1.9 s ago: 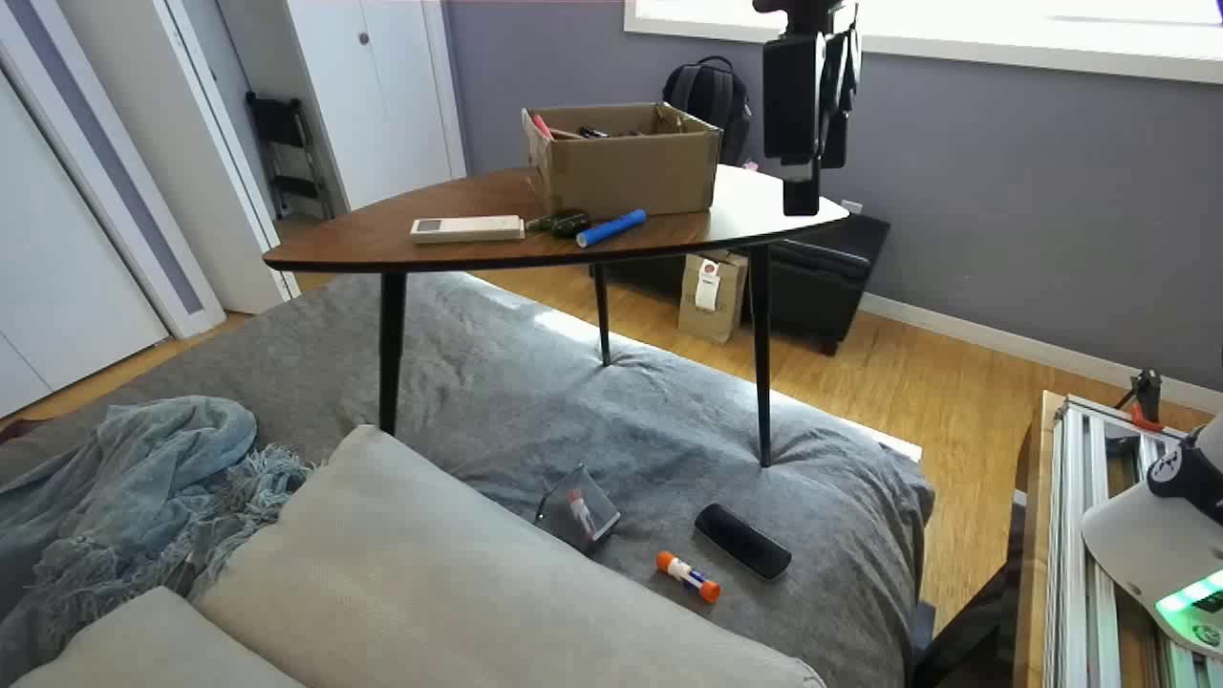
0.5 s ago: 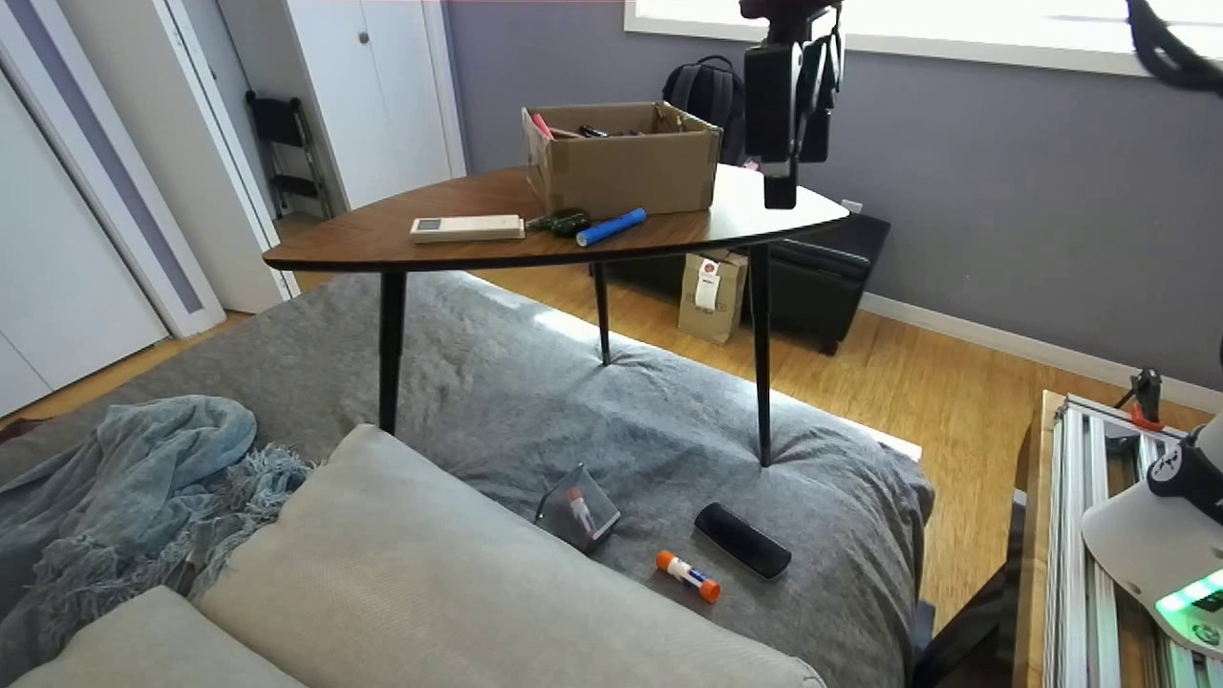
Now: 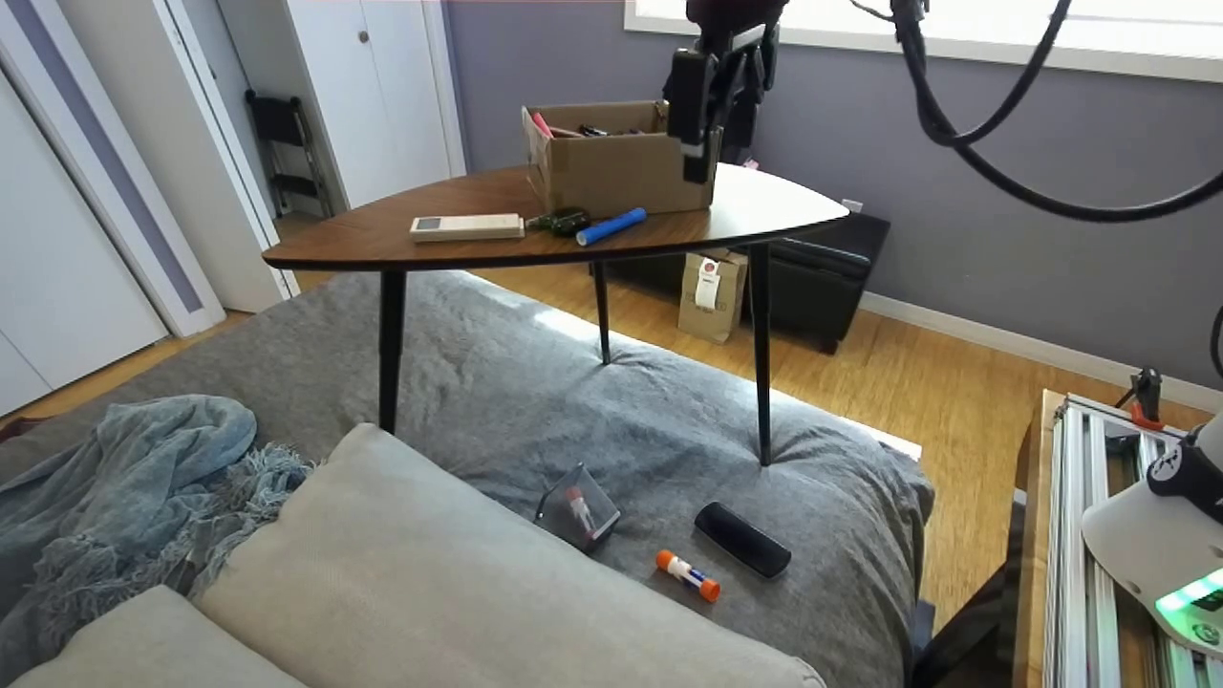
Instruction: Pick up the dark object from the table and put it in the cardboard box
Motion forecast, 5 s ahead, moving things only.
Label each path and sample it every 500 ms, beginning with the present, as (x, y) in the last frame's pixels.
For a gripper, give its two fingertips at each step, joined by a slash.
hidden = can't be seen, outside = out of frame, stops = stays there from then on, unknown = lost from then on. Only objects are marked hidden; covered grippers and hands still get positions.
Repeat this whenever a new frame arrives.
gripper: (738, 146)/(697, 180) (693, 169)/(640, 193) (678, 169)/(622, 191) (678, 170)/(623, 192) (651, 171)/(596, 193) (621, 182)/(567, 202) (595, 198)/(542, 218) (589, 213)/(536, 235) (588, 215)/(541, 235) (581, 218)/(546, 232) (583, 212)/(547, 227)

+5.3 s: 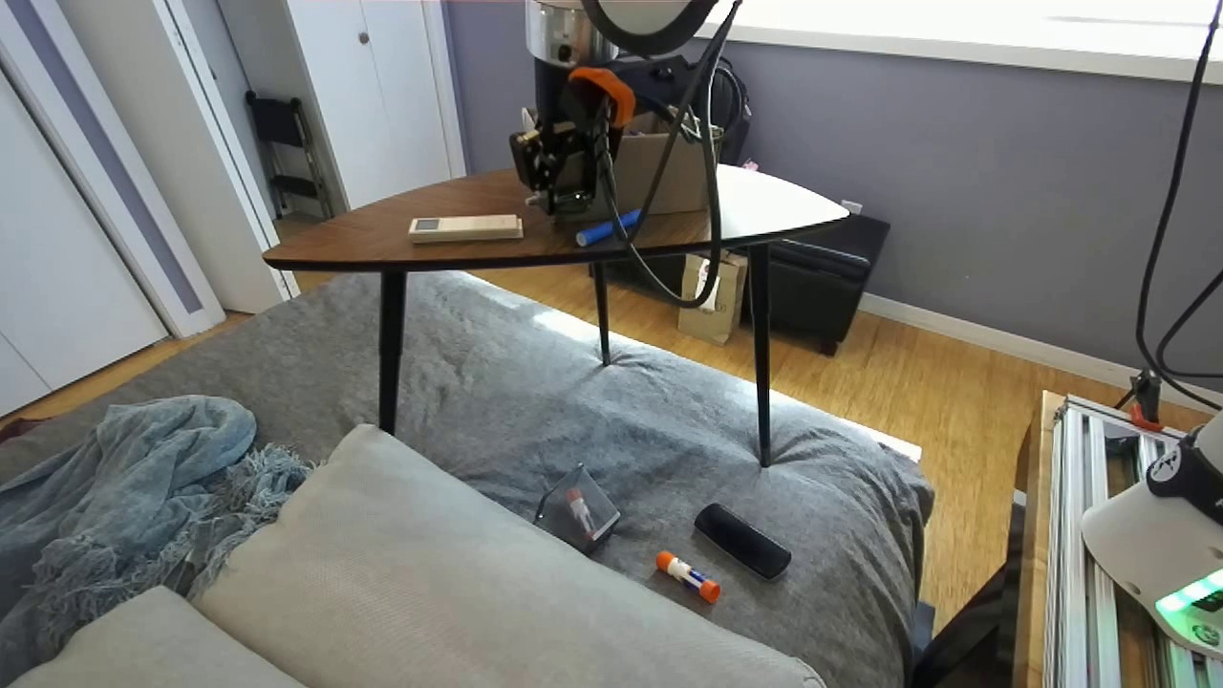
small dark green bottle: (562, 201) (557, 143) (600, 102) (645, 105) (655, 105) (638, 87) (605, 99) (594, 114) (588, 130) stops
gripper: (586, 195)/(550, 210) (581, 137)/(542, 149) (628, 96)/(586, 107) (671, 107)/(630, 114) (674, 105)/(634, 109) (658, 92)/(619, 95) (622, 101)/(585, 102) (604, 119)/(567, 118) (607, 118)/(557, 116) (610, 73)/(551, 69) (598, 43)/(535, 39)

